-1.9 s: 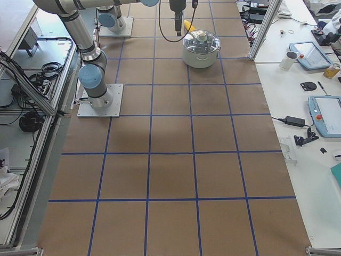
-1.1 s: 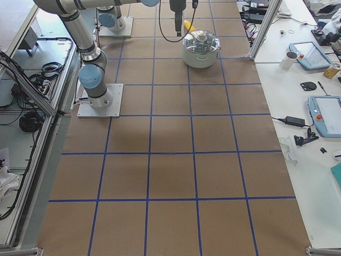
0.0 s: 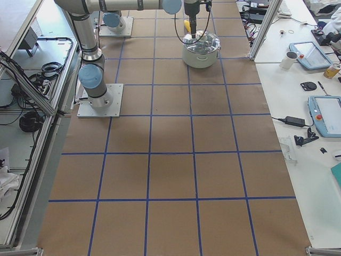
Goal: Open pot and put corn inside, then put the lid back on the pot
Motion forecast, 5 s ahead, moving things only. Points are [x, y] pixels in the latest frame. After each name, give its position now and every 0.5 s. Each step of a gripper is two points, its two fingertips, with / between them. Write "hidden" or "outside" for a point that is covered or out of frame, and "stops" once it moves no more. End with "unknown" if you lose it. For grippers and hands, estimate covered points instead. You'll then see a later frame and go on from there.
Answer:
glass pot lid: [201, 41] [201, 41] [201, 41] [201, 41] [200, 40] [195, 36] [189, 36] [182, 38] stops
yellow corn cob: [190, 27] [190, 27] [190, 27] [190, 27] [190, 27] [190, 27] [190, 27] [190, 27] [191, 21] [194, 17] [199, 15]
robot's left gripper: outside [198, 7]/[189, 11] [200, 15]/[192, 18] [198, 22]/[189, 24] [195, 27]/[187, 28] [194, 29]/[186, 30] [193, 30]/[187, 31] [192, 29]/[188, 29] [191, 19]/[188, 20] [195, 9]/[193, 10] [200, 10]/[199, 12]
robot's right gripper: [193, 29]/[194, 39] [202, 28]/[201, 37] [204, 33]/[204, 41] [204, 35]/[204, 41] [204, 35]/[204, 39] [201, 27]/[201, 32] [188, 29]/[188, 34] stops

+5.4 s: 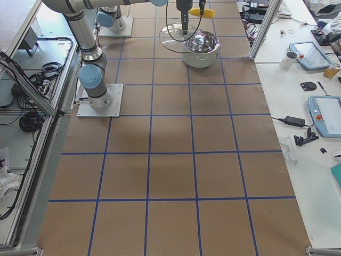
glass pot lid: [182, 38] [182, 38] [182, 38] [182, 38] [182, 38] [182, 38] [182, 39] [184, 40] [187, 40] [193, 40] [199, 39]
yellow corn cob: [202, 13] [204, 23] [204, 31] [204, 35] [204, 39] [204, 42] [204, 45] [203, 47] stops
robot's left gripper: [201, 16]/[201, 18] [201, 27]/[201, 29] [203, 35]/[203, 37] [202, 38]/[203, 40] [203, 41]/[203, 43] [204, 42]/[204, 45] [205, 44]/[206, 48] [205, 40]/[206, 46] [202, 29]/[202, 35] [199, 14]/[199, 20] outside
robot's right gripper: [186, 30]/[186, 35] [186, 30]/[186, 35] [186, 30]/[186, 35] [186, 30]/[186, 35] [186, 30]/[186, 35] [186, 30]/[186, 35] [186, 30]/[186, 35] [186, 30]/[186, 35] [190, 32]/[190, 37] [198, 33]/[198, 38] [203, 32]/[202, 36]

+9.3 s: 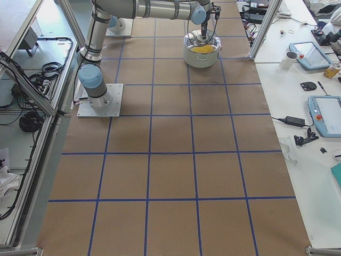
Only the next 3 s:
robot's right gripper: [205, 36]/[205, 40] [205, 36]/[204, 40] [206, 35]/[205, 41] [206, 31]/[205, 40] [202, 25]/[201, 34] [191, 21]/[189, 32] [185, 21]/[183, 31]

